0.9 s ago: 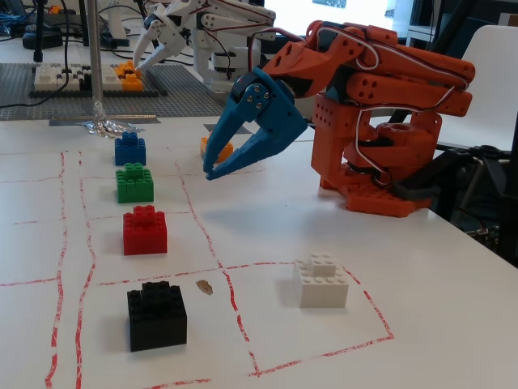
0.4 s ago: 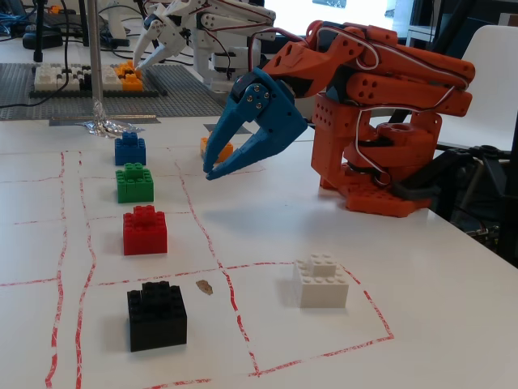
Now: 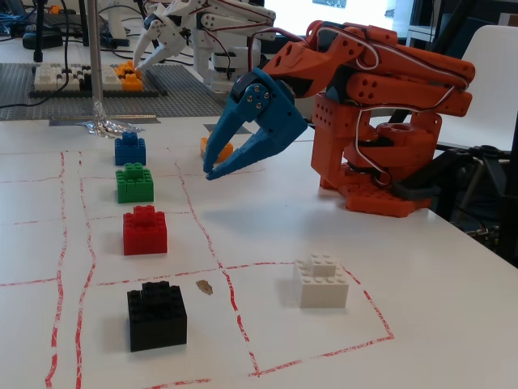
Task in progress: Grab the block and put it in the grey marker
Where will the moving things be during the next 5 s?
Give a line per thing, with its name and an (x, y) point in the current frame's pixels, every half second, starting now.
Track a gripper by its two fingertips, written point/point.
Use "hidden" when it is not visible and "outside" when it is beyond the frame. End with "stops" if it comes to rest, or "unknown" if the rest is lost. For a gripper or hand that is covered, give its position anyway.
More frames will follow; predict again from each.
white block: (321, 281) (321, 281) (321, 281) (321, 281) (321, 281) (321, 281) (320, 281) (314, 264) (283, 195) (253, 125) (237, 100)
gripper: (205, 175)/(205, 175) (217, 165)/(217, 165) (252, 145)/(252, 145) (327, 167)/(327, 167) (337, 216)/(333, 208) (339, 231)/(326, 205) (337, 251)/(324, 215) (332, 278)/(323, 247) (333, 264)/(326, 240) (273, 136)/(289, 125) (251, 103)/(273, 98)

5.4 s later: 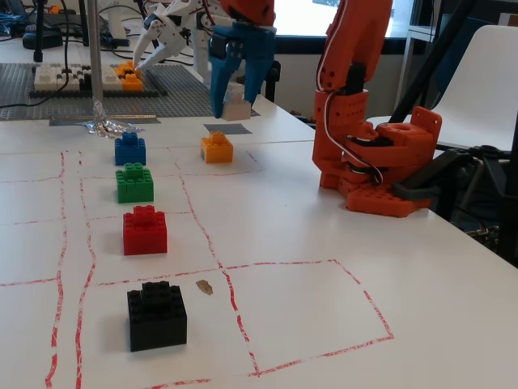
white block: (233, 103) (221, 109) (234, 118) (232, 119) stops
gripper: (244, 120)/(265, 117) (231, 122)/(251, 121) (243, 131)/(263, 130) (245, 133)/(269, 131) (242, 116)/(277, 114) (248, 71)/(249, 71) (243, 106)/(243, 106) (212, 146)/(212, 146) (212, 184)/(212, 184) (203, 174)/(203, 174) (203, 174)/(203, 174)

